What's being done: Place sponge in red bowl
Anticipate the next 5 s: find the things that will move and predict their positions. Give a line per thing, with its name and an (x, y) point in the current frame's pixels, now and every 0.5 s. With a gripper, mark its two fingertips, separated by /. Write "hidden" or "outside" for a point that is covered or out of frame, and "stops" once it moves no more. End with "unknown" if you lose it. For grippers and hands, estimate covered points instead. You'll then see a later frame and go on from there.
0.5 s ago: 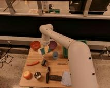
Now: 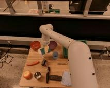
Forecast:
green sponge: (46, 50) (45, 49) (44, 47) (43, 46) (41, 45) (40, 44) (39, 44) (39, 44) (38, 44) (36, 44) (35, 44)
robot's right gripper: (44, 52)/(42, 50) (44, 52)/(42, 50) (43, 50)/(42, 49) (41, 46)/(39, 45) (39, 46)/(38, 44) (38, 44)/(36, 43) (37, 44)/(36, 43) (37, 44)/(36, 43) (36, 45)/(34, 43) (34, 45)/(33, 43) (32, 44)/(31, 43)

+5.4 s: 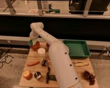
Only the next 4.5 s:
green sponge: (33, 43) (33, 43) (33, 43) (33, 43) (33, 44) (34, 45) stops
robot's right gripper: (31, 43)/(30, 42) (31, 43)/(30, 42) (32, 44)/(29, 41) (34, 46)/(27, 39) stops

